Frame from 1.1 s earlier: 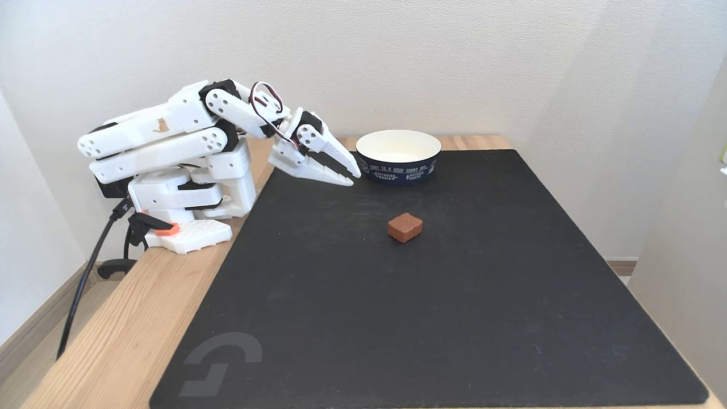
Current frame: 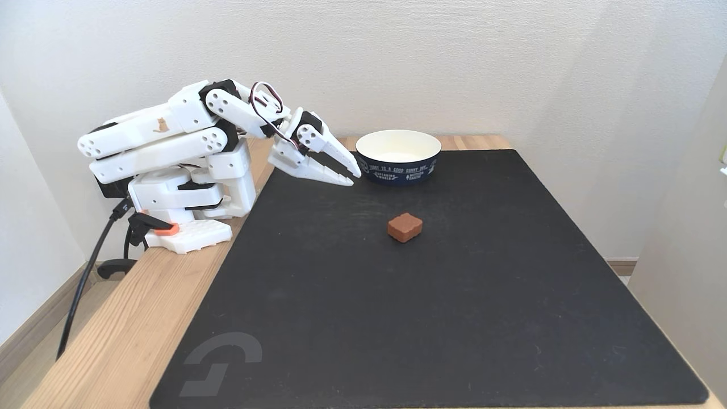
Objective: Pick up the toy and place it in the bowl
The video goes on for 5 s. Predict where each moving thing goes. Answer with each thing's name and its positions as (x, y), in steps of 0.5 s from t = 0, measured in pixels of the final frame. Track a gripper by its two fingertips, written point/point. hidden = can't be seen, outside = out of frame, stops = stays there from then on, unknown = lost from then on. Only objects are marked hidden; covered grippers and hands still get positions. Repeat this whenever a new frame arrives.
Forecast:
brown toy block: (404, 227) (404, 227) (404, 227) (404, 227) (404, 227) (404, 227) (404, 227) (404, 227) (429, 164) (417, 149) (404, 152)
white robot gripper: (352, 183)/(360, 176) (352, 183)/(377, 151) (359, 190)/(393, 161) (377, 202)/(425, 201) (377, 213)/(422, 227) (384, 215)/(428, 231) (387, 222)/(426, 239) (393, 226)/(418, 240) (417, 167)/(444, 168) (404, 148)/(435, 138) (383, 151)/(412, 137)

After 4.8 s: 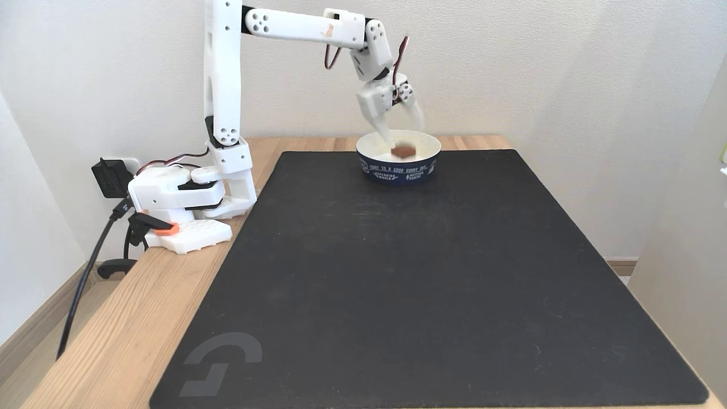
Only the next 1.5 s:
white robot gripper: (390, 144)/(423, 128) (374, 161)/(396, 149) (358, 178)/(369, 170) (349, 189)/(353, 183)

